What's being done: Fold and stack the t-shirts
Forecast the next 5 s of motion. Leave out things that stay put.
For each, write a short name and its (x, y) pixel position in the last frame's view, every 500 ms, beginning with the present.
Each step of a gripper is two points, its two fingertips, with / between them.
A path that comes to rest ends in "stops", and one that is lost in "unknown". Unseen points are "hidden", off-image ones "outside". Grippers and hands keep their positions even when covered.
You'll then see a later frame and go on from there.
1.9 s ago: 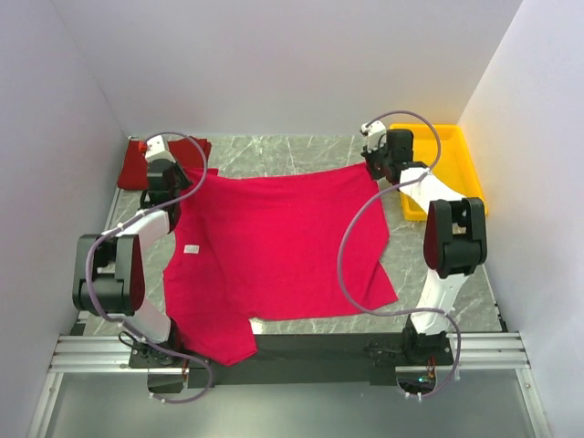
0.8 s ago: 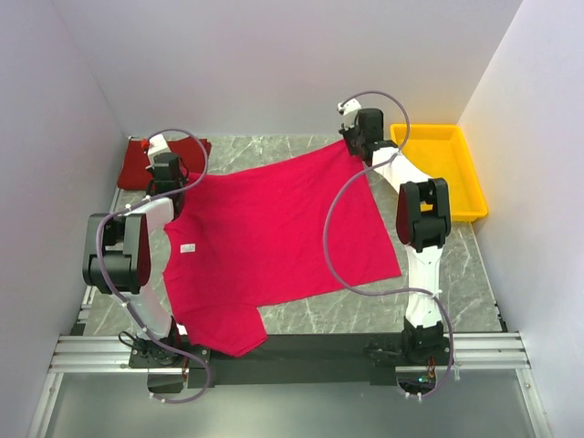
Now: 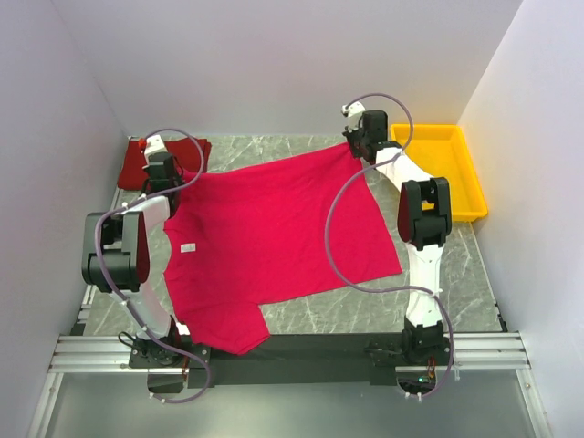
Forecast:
robot's left gripper: (169, 176)/(169, 176) (173, 175)/(173, 175) (174, 175)/(174, 175) (173, 178)/(173, 178) (175, 178)/(175, 178) (168, 181)/(168, 181) (171, 184)/(171, 184) (171, 188)/(171, 188) (171, 191)/(171, 191) (172, 196)/(172, 196) (172, 201)/(172, 201)
robot's right gripper: (353, 147)/(353, 147) (350, 148)/(350, 148) (351, 147)/(351, 147) (353, 151)/(353, 151) (350, 154)/(350, 154) (356, 152)/(356, 152) (354, 155)/(354, 155) (357, 160)/(357, 160) (362, 161)/(362, 161) stops

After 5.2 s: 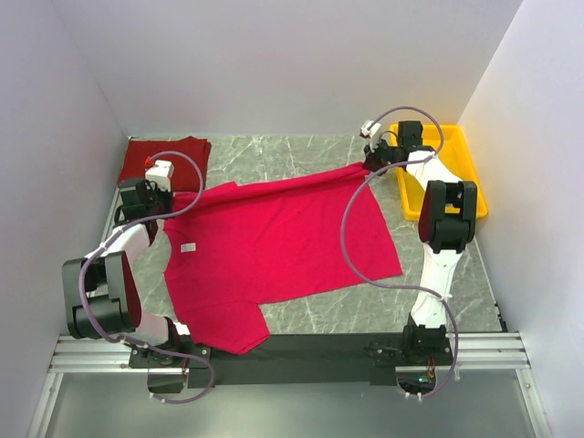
robot's left gripper: (172, 201)/(172, 201) (172, 204)/(172, 204) (172, 202)/(172, 202) (172, 202)/(172, 202) (171, 201)/(171, 201) (171, 203)/(171, 203) (172, 207)/(172, 207) (172, 209)/(172, 209) (171, 212)/(171, 212) stops
robot's right gripper: (363, 167)/(363, 167) (364, 168)/(364, 168) (359, 155)/(359, 155) (356, 154)/(356, 154) (356, 154)/(356, 154) (357, 158)/(357, 158) (358, 160)/(358, 160) (359, 163)/(359, 163) (360, 164)/(360, 164) (361, 167)/(361, 167) (361, 169)/(362, 167)

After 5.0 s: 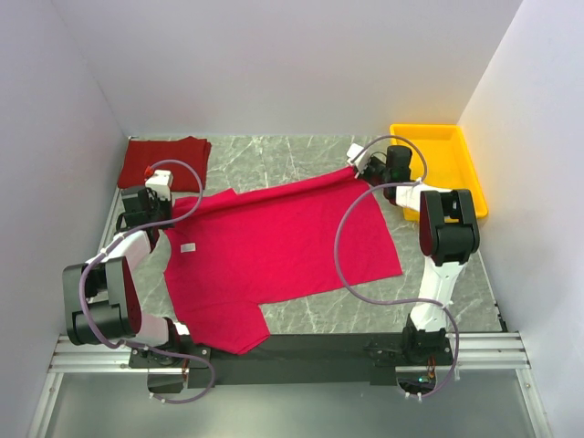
robot's left gripper: (169, 213)/(170, 213) (143, 198)/(170, 199) (142, 205)/(170, 197) (153, 211)/(178, 200) (154, 211)/(178, 200) (154, 213)/(179, 202) (154, 214)/(179, 203) (153, 214)/(178, 204) (153, 214)/(178, 204) (153, 214)/(178, 204) (169, 210)/(187, 200)
robot's right gripper: (361, 169)/(362, 167) (369, 178)/(378, 162) (351, 166)/(361, 160) (355, 171)/(366, 169) (355, 176)/(365, 175) (357, 178)/(358, 178) (360, 174)/(361, 174) (359, 172)/(361, 171) (363, 183)/(364, 182) (374, 184)/(378, 180) (350, 186)/(355, 183)

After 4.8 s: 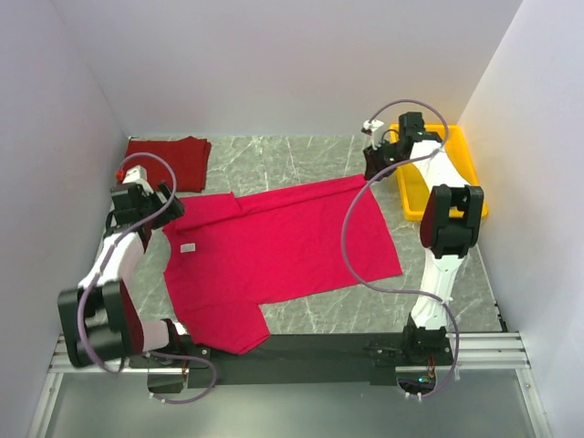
robot's left gripper: (161, 216)/(183, 206) (172, 198)/(186, 190) (176, 205)/(187, 199) (183, 202)/(184, 202) (184, 197)/(184, 197) (191, 211)/(191, 211) (196, 224)/(196, 224) (199, 239)/(199, 239) (169, 222)/(195, 237) (210, 217)/(231, 219) (223, 237)/(243, 232)
robot's right gripper: (364, 179)/(369, 174) (351, 199)/(355, 196) (354, 192)/(359, 189) (359, 191)/(363, 189) (358, 195)/(363, 193) (358, 196)/(363, 194) (359, 195)/(364, 193) (359, 196)/(363, 194) (360, 195)/(364, 193) (359, 199)/(364, 198) (359, 202)/(363, 201)

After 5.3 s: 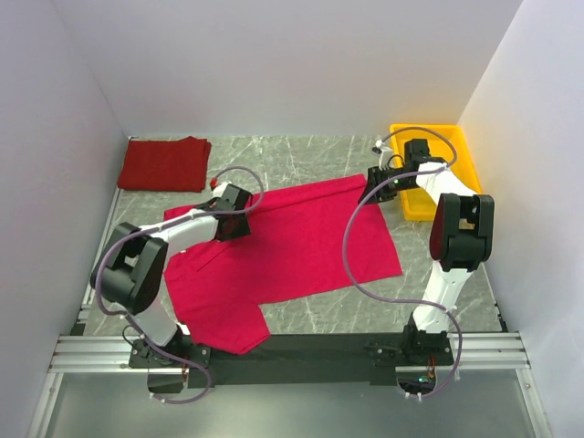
robot's left gripper: (229, 236)/(243, 232) (239, 233)/(240, 233) (243, 237)/(243, 237) (244, 240)/(244, 240) (239, 244)/(239, 244) (229, 240)/(242, 239) (196, 267)/(208, 258) (189, 277)/(197, 267) (192, 271)/(198, 264) stops

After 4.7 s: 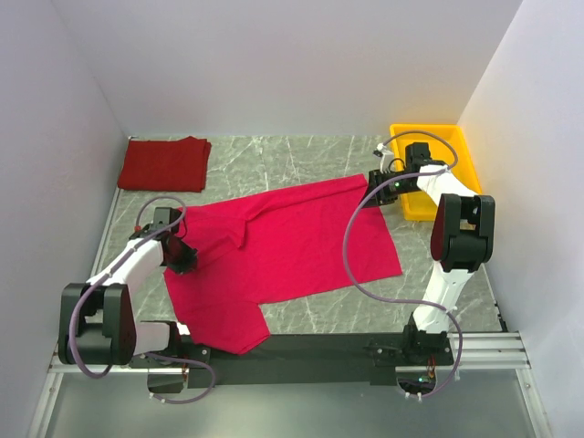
robot's left gripper: (194, 268)/(195, 266) (194, 266)/(194, 266) (187, 268)/(187, 268) (195, 266)/(195, 265) (180, 247)/(194, 232) (181, 256)/(193, 241) (180, 256)/(192, 240) (182, 258)/(193, 243) (185, 261)/(195, 246) (190, 267)/(196, 257) (189, 276)/(195, 267)
robot's right gripper: (359, 206)/(364, 205) (359, 206)/(364, 205) (359, 206)/(364, 205) (356, 207)/(361, 205) (263, 242)/(269, 238) (241, 236)/(250, 237) (236, 242)/(244, 243) (238, 245)/(246, 245) (244, 251)/(245, 251) (243, 244)/(244, 244) (245, 244)/(245, 244)

